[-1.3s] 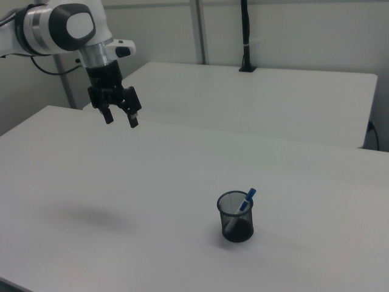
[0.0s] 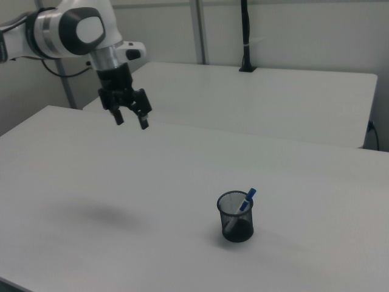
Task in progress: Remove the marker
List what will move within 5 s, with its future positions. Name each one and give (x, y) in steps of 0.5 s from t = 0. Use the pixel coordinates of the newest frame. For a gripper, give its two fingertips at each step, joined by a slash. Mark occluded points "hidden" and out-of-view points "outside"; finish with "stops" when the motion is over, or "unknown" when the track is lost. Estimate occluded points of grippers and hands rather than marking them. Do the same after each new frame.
blue and white marker: (240, 210) (240, 210) (240, 210) (240, 210) (240, 211) (243, 212) (247, 213) (248, 211) (240, 198) (230, 189) (211, 197)
black mesh pen cup: (236, 217) (236, 217) (236, 217) (236, 217) (236, 217) (241, 218) (246, 220) (249, 221) (244, 220) (240, 220) (239, 221)
gripper: (145, 127)/(122, 124) (194, 140)/(168, 136) (244, 168)/(215, 162) (266, 191)/(238, 184) (265, 202)/(239, 194) (261, 200)/(248, 197) (258, 198)/(248, 196) (254, 196)/(249, 194) (254, 193)/(249, 191) (234, 164)/(228, 162) (204, 151)/(199, 149)

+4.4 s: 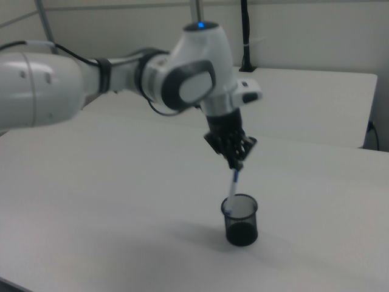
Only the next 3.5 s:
blue and white marker: (233, 188) (214, 195) (194, 203) (176, 210) (186, 217) stops
gripper: (241, 169)/(235, 168) (208, 149)/(202, 148) (190, 172)/(184, 170) (185, 194)/(180, 192) (191, 189)/(171, 183) (163, 142)/(138, 137) (131, 115)/(108, 110) unknown

